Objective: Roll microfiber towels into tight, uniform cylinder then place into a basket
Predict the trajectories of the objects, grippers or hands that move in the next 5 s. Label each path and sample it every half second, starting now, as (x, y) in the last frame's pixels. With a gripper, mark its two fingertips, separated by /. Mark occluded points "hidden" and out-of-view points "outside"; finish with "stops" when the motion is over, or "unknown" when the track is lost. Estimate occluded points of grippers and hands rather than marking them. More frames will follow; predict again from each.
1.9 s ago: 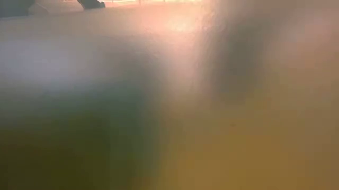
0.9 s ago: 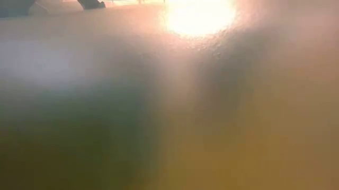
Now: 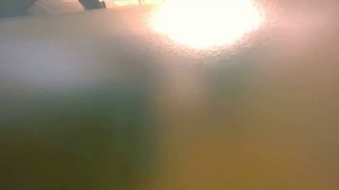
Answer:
black robot gripper: (106, 7)/(101, 8) (126, 5)/(116, 7) (164, 1)/(154, 2) (124, 5)/(115, 6) (124, 5)/(115, 6) (115, 6)/(108, 7) (114, 6)/(107, 7) (113, 6)/(106, 7) (113, 6)/(106, 7) (114, 6)/(107, 7) (119, 6)/(111, 7)

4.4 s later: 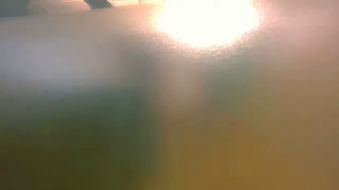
black robot gripper: (113, 6)/(106, 7) (118, 6)/(110, 7) (124, 5)/(115, 7) (147, 3)/(137, 4) (158, 2)/(147, 3) (134, 4)/(125, 5) (117, 6)/(110, 7) (109, 7)/(103, 7) (109, 7)/(103, 7) (109, 7)/(103, 7) (128, 5)/(121, 5)

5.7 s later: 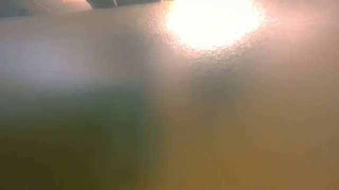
black robot gripper: (161, 1)/(151, 2) (135, 4)/(125, 5) (134, 4)/(125, 6) (160, 2)/(148, 3) (110, 5)/(105, 8) (126, 5)/(119, 6) (118, 6)/(112, 7) (123, 6)/(116, 8) (132, 8)/(125, 9) (132, 12)/(125, 14) (116, 10)/(110, 13)

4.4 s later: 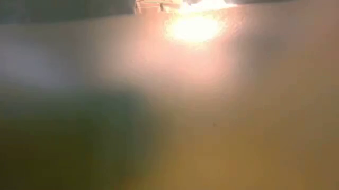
black robot gripper: (135, 13)/(127, 14) (121, 11)/(114, 15) (97, 7)/(93, 7) (94, 9)/(91, 9) (95, 12)/(92, 12) (95, 15)/(92, 15) (96, 18)/(92, 18) (96, 18)/(93, 18) (97, 17)/(94, 17) (150, 12)/(141, 14) (139, 13)/(132, 8)

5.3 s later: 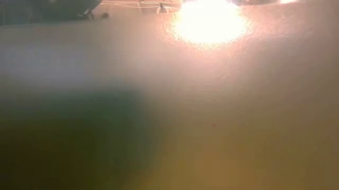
black robot gripper: (108, 16)/(92, 18) (74, 18)/(52, 20) (69, 20)/(43, 22) (69, 20)/(42, 22) (71, 19)/(55, 19) (77, 19)/(65, 19) (82, 19)/(75, 19) (84, 18)/(78, 19) stops

